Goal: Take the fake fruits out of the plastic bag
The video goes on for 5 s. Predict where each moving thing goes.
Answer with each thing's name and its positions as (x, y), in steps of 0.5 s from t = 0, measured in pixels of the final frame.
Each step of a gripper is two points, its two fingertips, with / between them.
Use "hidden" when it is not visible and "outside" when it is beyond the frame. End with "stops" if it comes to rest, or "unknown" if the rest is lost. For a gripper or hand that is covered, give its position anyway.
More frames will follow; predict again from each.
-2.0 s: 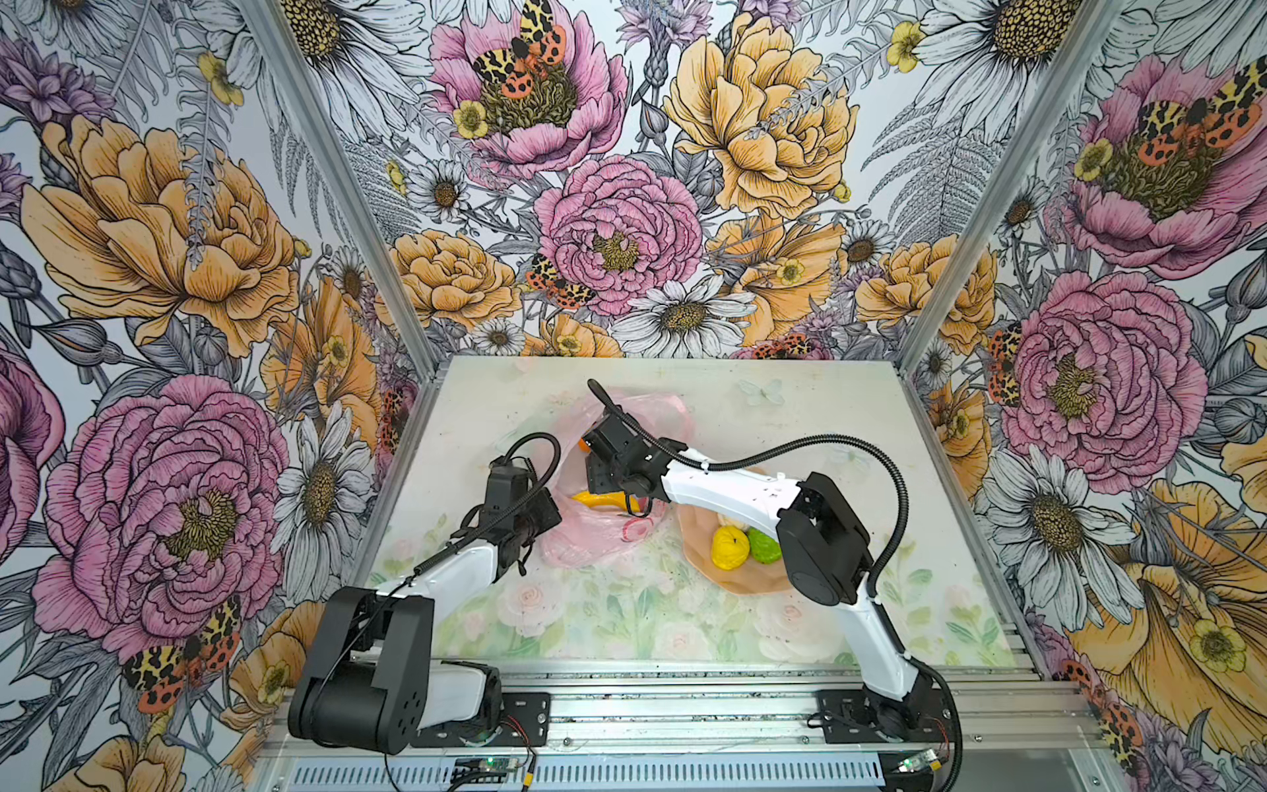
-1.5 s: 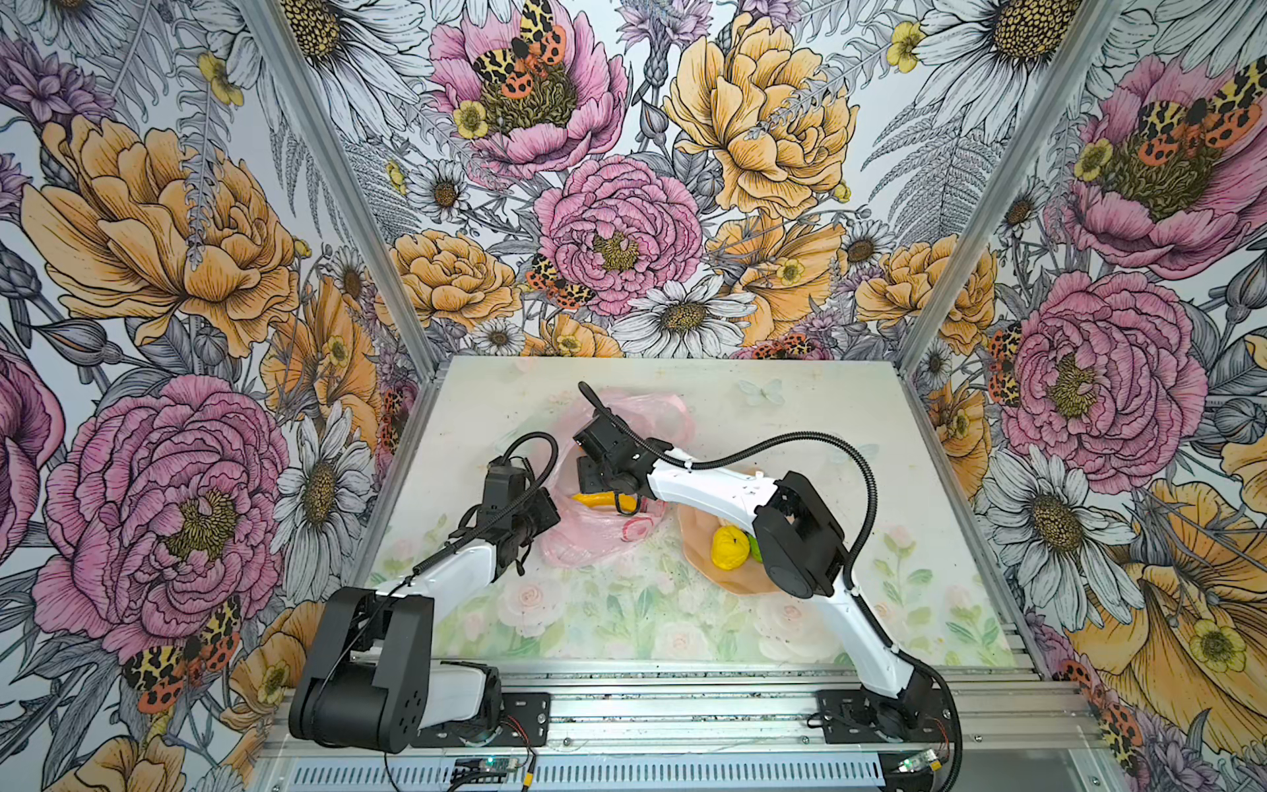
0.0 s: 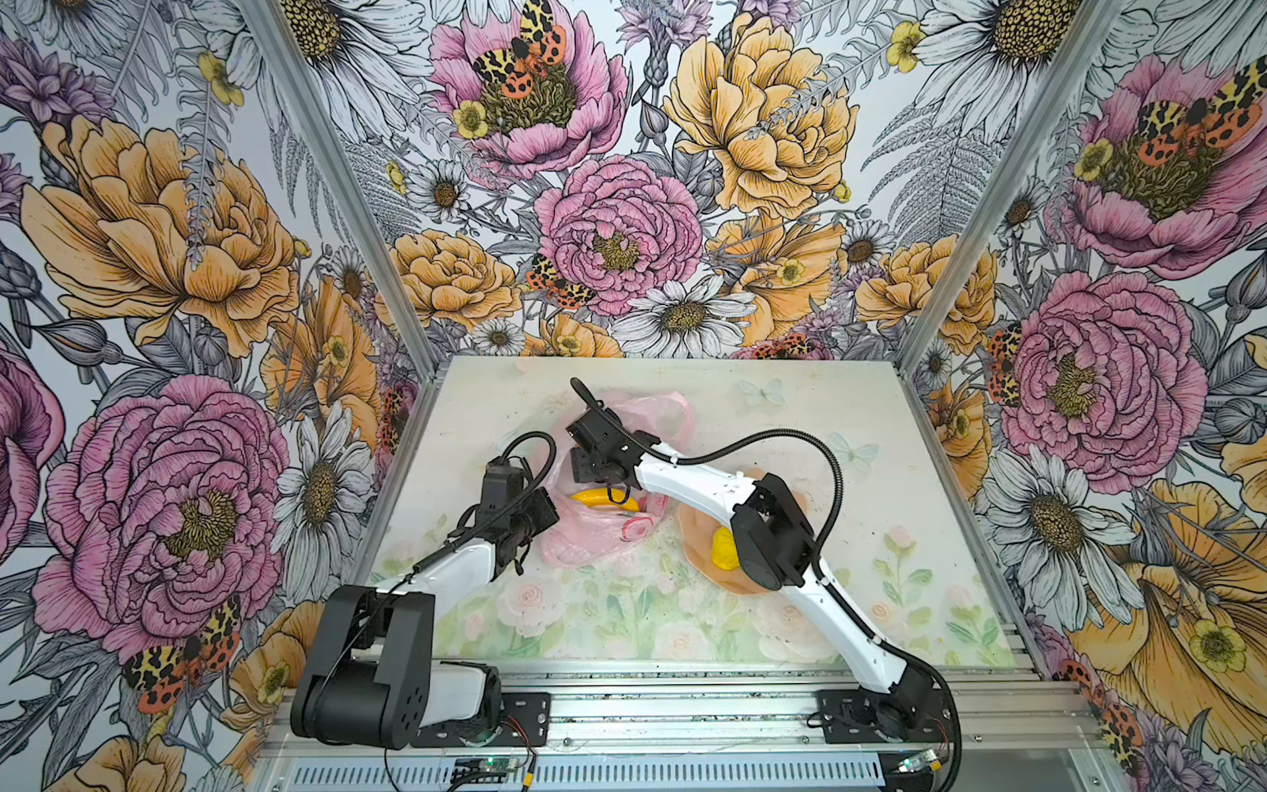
dark avocado: (586, 471) (586, 471) (574, 473) (610, 489) (697, 509) (754, 523) (802, 542) (796, 546) (786, 546) stops
robot's right gripper: (578, 462)/(608, 458) (582, 465)/(603, 461) (568, 465)/(589, 459) (600, 482)/(623, 474) (682, 499)/(706, 494) (756, 509)/(781, 511) (792, 535)/(818, 540) (792, 540)/(818, 545) (781, 536)/(806, 540) (769, 534)/(800, 539) (765, 530)/(798, 536)

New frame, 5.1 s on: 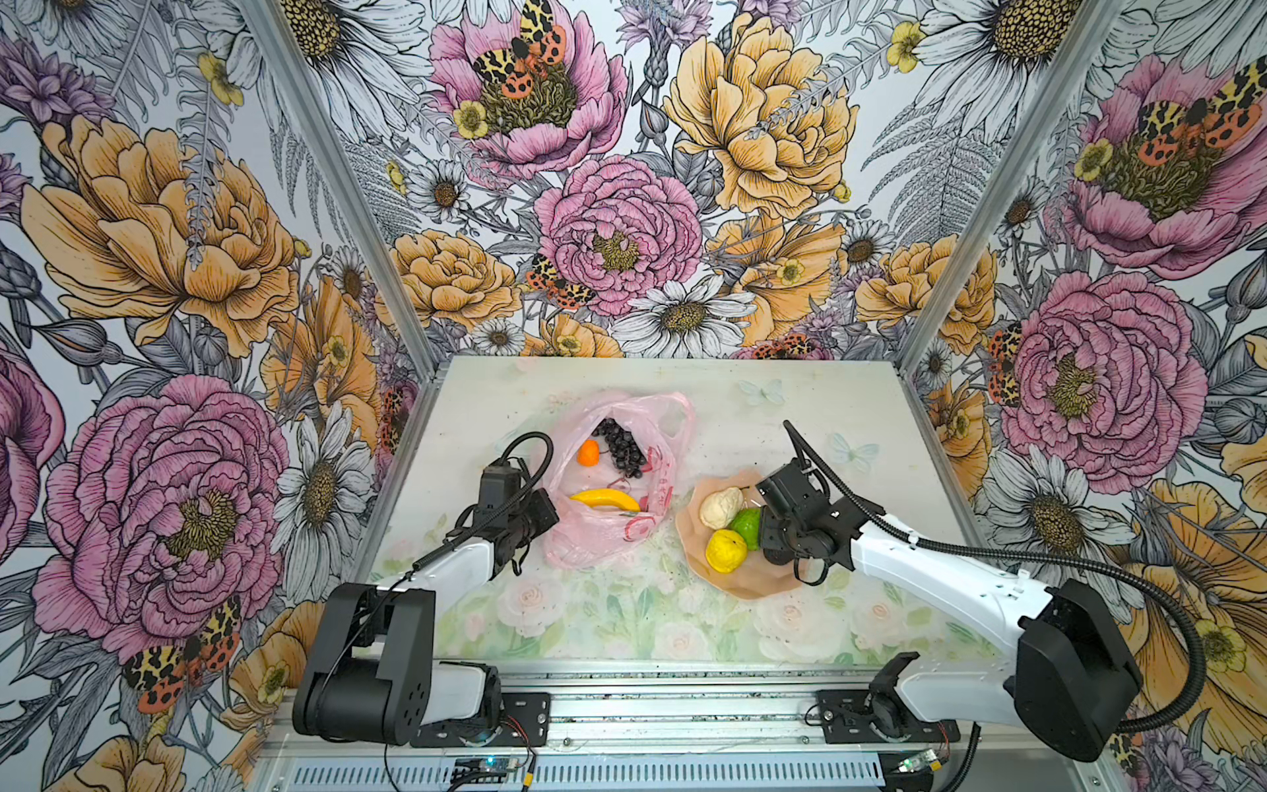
green avocado: hidden hidden hidden hidden hidden hidden (538, 511) (538, 508) (541, 504) (563, 498) (601, 499)
yellow banana: (606, 499) (606, 499) (602, 505) hidden hidden (571, 513) (562, 519) (567, 519) (575, 519) (592, 517) (598, 512)
robot's left gripper: (551, 508)/(551, 508) (552, 510)/(553, 509) (545, 526)/(551, 522) (547, 521)/(575, 499) (552, 528)/(560, 523) (528, 544)/(528, 543) (527, 537)/(527, 537) (531, 536)/(531, 536) (531, 531)/(532, 531) (535, 520)/(535, 520) (550, 517)/(550, 516)
robot's right gripper: (763, 527)/(796, 532) (666, 489)/(699, 488) (604, 503)/(632, 497) (586, 543)/(613, 533) (587, 547)/(613, 537) (566, 514)/(593, 508) (531, 506)/(561, 496) (517, 498)/(550, 487) (526, 496)/(552, 487) (547, 488)/(575, 481) (587, 494)/(615, 486)

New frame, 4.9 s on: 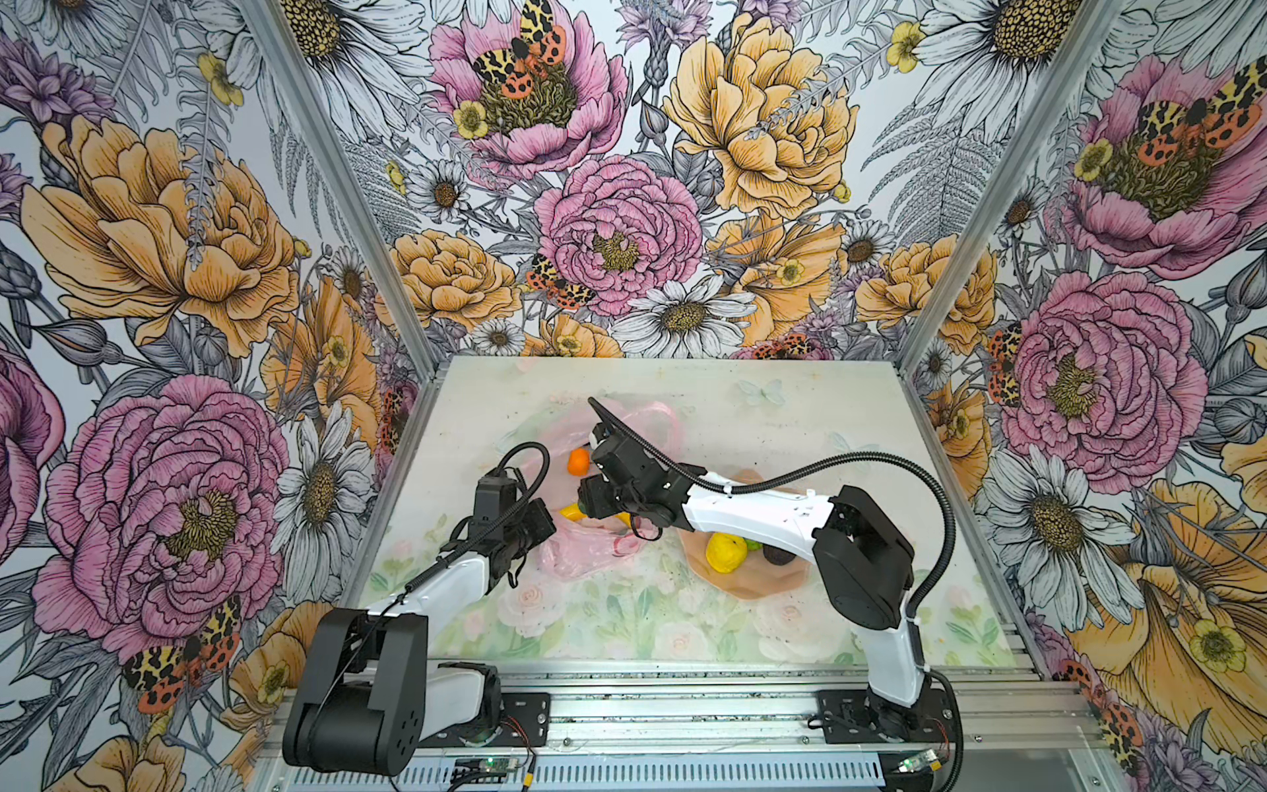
green avocado: (592, 497) (663, 513) (726, 543) (754, 566) stops
robot's right gripper: (581, 492)/(609, 483) (652, 502)/(680, 497) (715, 530)/(744, 529) (742, 553)/(772, 555) (748, 552)/(781, 557) (743, 549)/(781, 554) (685, 493)/(722, 495) (592, 473)/(623, 472) (568, 462)/(598, 463) stops

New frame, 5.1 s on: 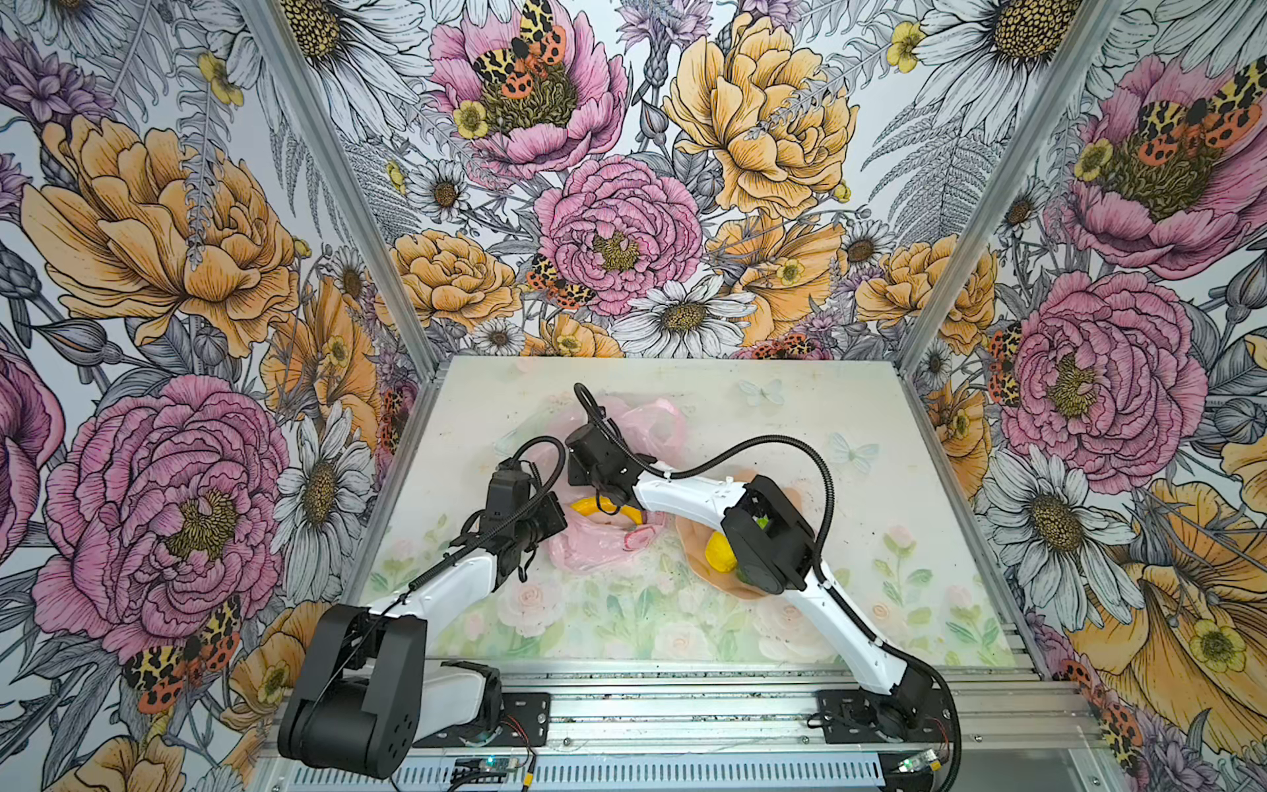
robot's right gripper: (572, 457)/(593, 456) (563, 462)/(585, 459) (571, 452)/(599, 450) (562, 450)/(592, 449) (570, 455)/(589, 454) (571, 465)/(591, 461) (632, 501)/(654, 493) (702, 496)/(725, 488) (766, 495)/(789, 490) (770, 503)/(791, 494) (763, 495)/(787, 485)

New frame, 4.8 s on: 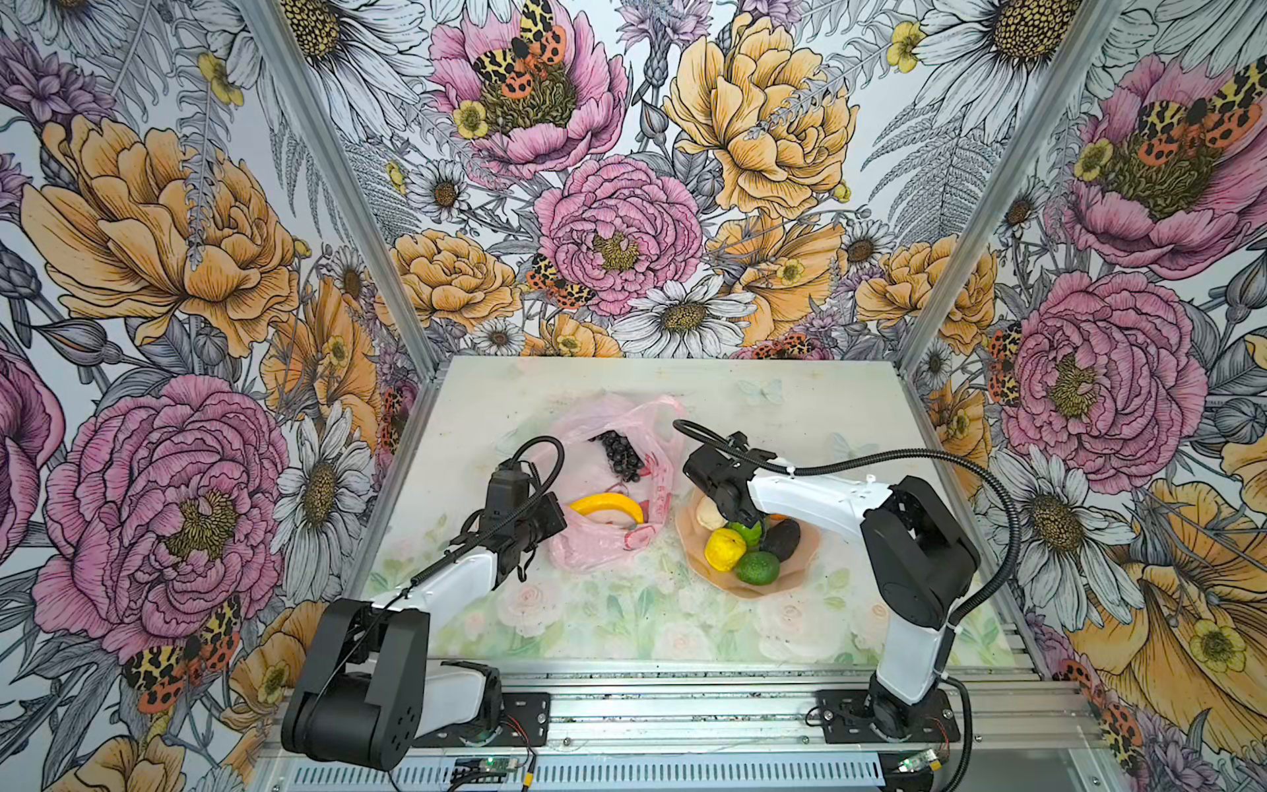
yellow banana: (608, 505) (608, 505) (612, 505) (612, 505) (613, 505) (613, 505) (614, 505) (613, 505) (609, 502) (601, 481) (611, 470)
robot's right gripper: (764, 496)/(788, 486) (761, 486)/(789, 477) (744, 475)/(776, 471) (673, 485)/(705, 480) (621, 479)/(650, 475) (619, 498)/(649, 489) (604, 479)/(634, 472) (605, 501)/(634, 484) (618, 509)/(631, 500) (614, 500)/(624, 492) (628, 473)/(639, 466)

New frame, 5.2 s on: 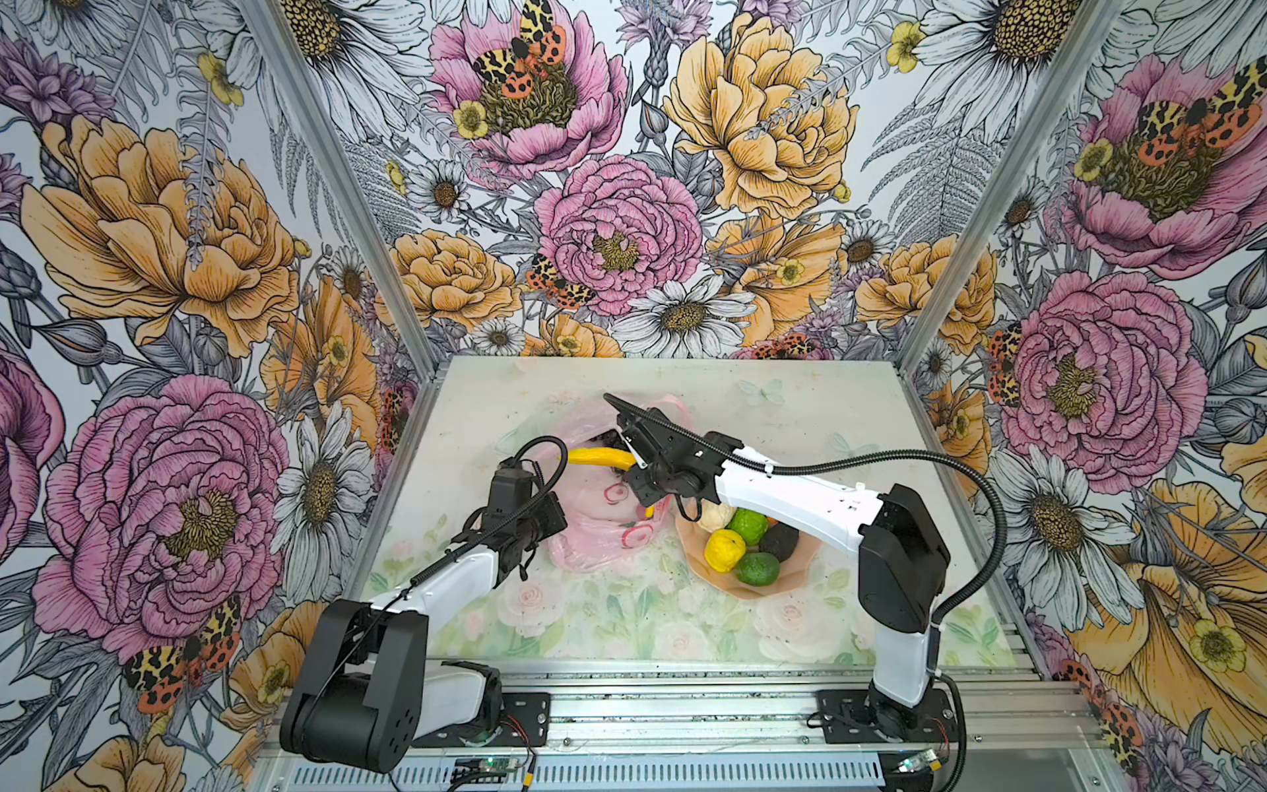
yellow banana: (620, 467) (699, 481) (753, 508) (788, 525) (793, 526) (794, 527) (794, 527) (794, 527) (794, 533) stops
robot's right gripper: (638, 478)/(649, 471) (721, 506)/(735, 503) (788, 538)/(803, 541) (801, 553)/(815, 558) (804, 551)/(819, 557) (793, 550)/(815, 559) (792, 553)/(812, 560) (787, 554)/(812, 563) (797, 519)/(834, 531) (788, 505)/(818, 511) (784, 506)/(814, 512)

